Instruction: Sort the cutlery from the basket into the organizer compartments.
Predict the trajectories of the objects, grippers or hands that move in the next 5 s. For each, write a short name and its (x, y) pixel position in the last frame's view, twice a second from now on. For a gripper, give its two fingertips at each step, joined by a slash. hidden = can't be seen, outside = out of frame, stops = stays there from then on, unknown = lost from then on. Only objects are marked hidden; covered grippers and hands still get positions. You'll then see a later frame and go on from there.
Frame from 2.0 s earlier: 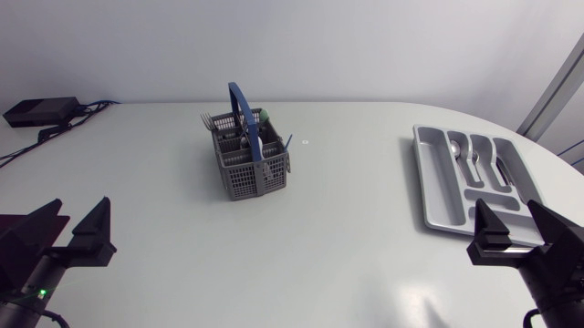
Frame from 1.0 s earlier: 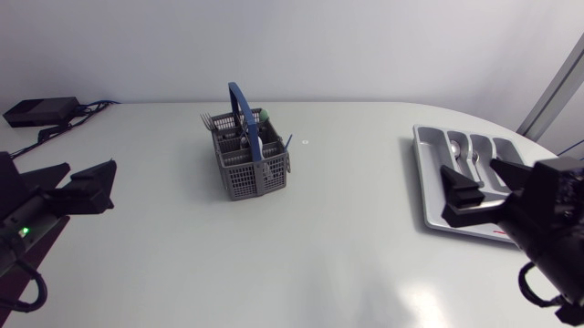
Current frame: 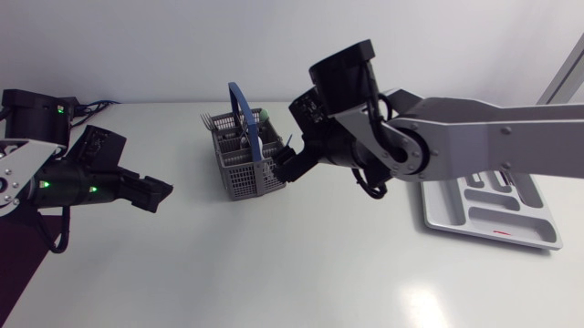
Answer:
grey cutlery basket with blue handle: (249, 151) (249, 151) (256, 158) (273, 175) (291, 192) (297, 199) (297, 199) (295, 198) (286, 194) stops
robot's left gripper: (141, 183)/(175, 196) (154, 168)/(185, 182) (155, 171)/(186, 186) (155, 171)/(187, 186) (170, 182)/(199, 200) (191, 159)/(218, 173) (231, 167)/(240, 172) (243, 174)/(249, 178) (226, 188)/(232, 194) (214, 199)/(219, 205) (218, 200)/(224, 206)
robot's right gripper: (282, 157)/(315, 134) (246, 153)/(270, 135) (243, 147)/(251, 141) (268, 168)/(274, 164) (323, 205)/(336, 189) (363, 229)/(385, 196) (362, 220)/(364, 217) (349, 219)/(349, 219) (344, 194)/(344, 194) (358, 176)/(358, 176) (352, 203)/(352, 203)

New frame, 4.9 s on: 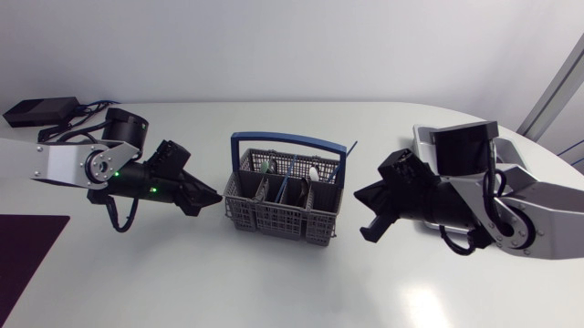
robot's left gripper: (217, 199)/(223, 205) (212, 197)/(215, 204) (228, 203)/(231, 211) (222, 217)/(225, 226) (204, 221)/(206, 229) (227, 191)/(230, 198) (227, 200)/(230, 208) (222, 215)/(225, 224) (225, 208)/(227, 217) (193, 188)/(200, 202) (181, 190)/(193, 222)
robot's right gripper: (355, 197)/(355, 197) (350, 217)/(350, 217) (338, 213)/(338, 213) (339, 211)/(339, 211) (360, 204)/(360, 204) (348, 197)/(348, 197) (337, 203)/(337, 203) (339, 207)/(339, 207) (341, 206)/(341, 206) (359, 205)/(366, 199) (375, 223)/(395, 202)

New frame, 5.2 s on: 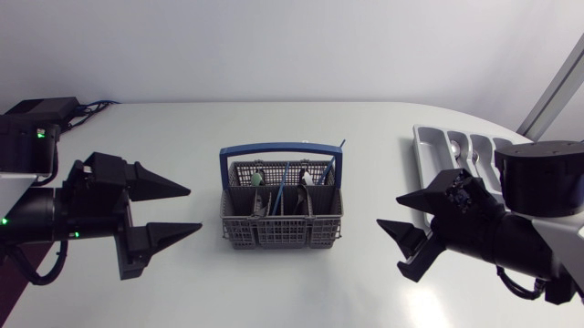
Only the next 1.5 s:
robot's left gripper: (192, 199)/(203, 236) (209, 213)/(227, 252) (222, 192)/(248, 219) (248, 187)/(275, 216)

